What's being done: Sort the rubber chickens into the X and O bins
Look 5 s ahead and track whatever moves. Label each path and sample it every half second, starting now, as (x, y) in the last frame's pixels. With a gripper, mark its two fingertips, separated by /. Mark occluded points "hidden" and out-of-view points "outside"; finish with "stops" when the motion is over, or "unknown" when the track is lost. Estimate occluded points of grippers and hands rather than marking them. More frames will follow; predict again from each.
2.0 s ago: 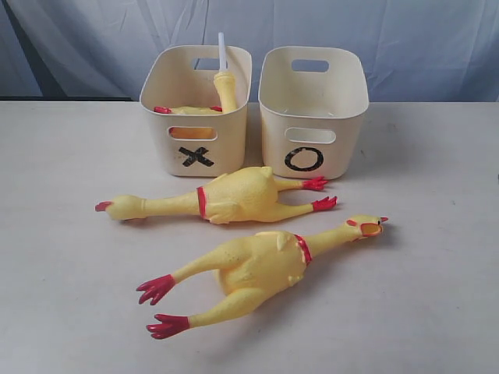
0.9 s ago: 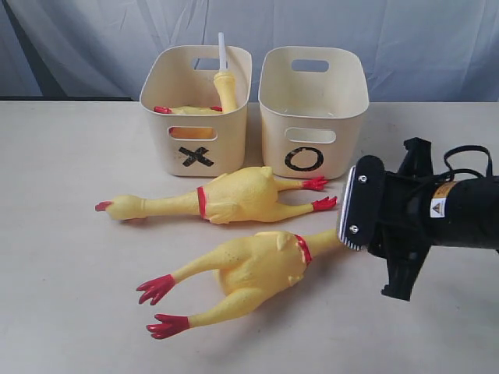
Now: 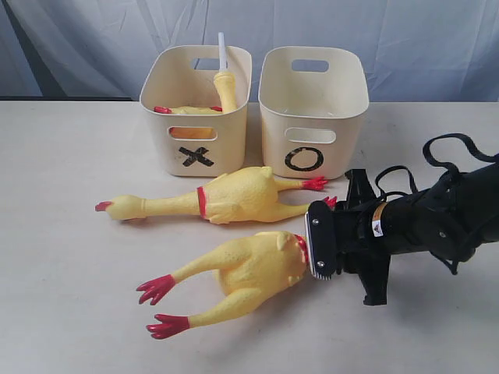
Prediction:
yellow rubber chicken: (257, 271) (252, 261) (258, 238) (261, 188) (294, 93) (335, 48) (312, 50) (343, 58) (350, 55) (339, 63) (326, 73)
robot's right gripper: (336, 259)/(331, 226) (325, 253)/(322, 232) (334, 244)/(333, 230) (355, 245)/(358, 232) (333, 163)/(344, 157) (324, 86)/(335, 83) (304, 79)/(314, 78) (327, 101)/(335, 104) (343, 80)/(352, 83) (347, 101)/(356, 103) (329, 113)/(337, 115)

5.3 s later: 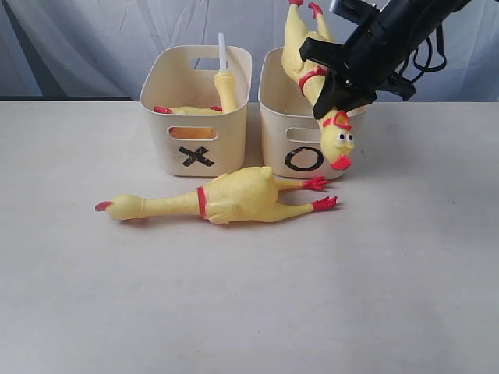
yellow rubber chicken: (317, 79) (314, 82) (311, 86) (308, 89) (306, 88) (306, 99) (304, 114) stops
robot's right gripper: (315, 115)/(323, 117) (310, 124)/(318, 126) (306, 122)/(313, 125) (305, 122)/(313, 125) (303, 121)/(311, 124) (295, 115)/(316, 124) (291, 111)/(314, 122) (282, 105)/(319, 123) (280, 74)/(317, 94) (308, 41)/(341, 54) (361, 74)/(361, 74)

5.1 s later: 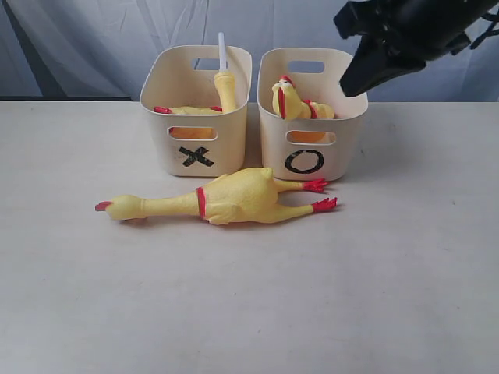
yellow rubber chicken: (226, 199) (226, 199) (226, 199) (226, 199) (226, 199) (226, 200) (226, 202) (214, 198) (182, 161) (207, 113) (308, 58)
robot's right gripper: (345, 87)/(345, 87) (210, 129)/(210, 129) (145, 161)/(145, 161) (149, 208)/(155, 173) (150, 219)/(154, 184) (142, 217)/(146, 183) (150, 217)/(151, 201) (132, 199)/(137, 184) (89, 123)/(100, 110) (83, 7)/outside outside

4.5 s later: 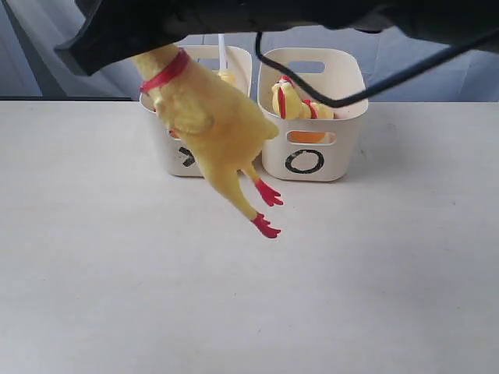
yellow rubber chicken: (207, 113) (308, 58) (421, 35) (413, 19) (374, 16) (335, 12) (311, 22) (306, 38) (305, 50) (307, 54) (309, 57)
robot's right gripper: (83, 7)/outside outside outside outside outside outside outside outside outside outside outside

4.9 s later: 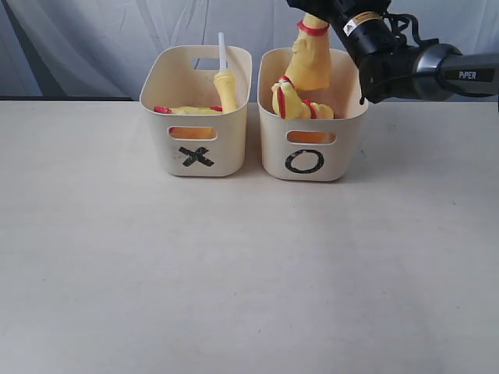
yellow rubber chicken: (309, 56) (311, 60) (313, 62) (315, 62) (316, 62) (317, 62) (321, 62) (333, 60) (342, 59) stops

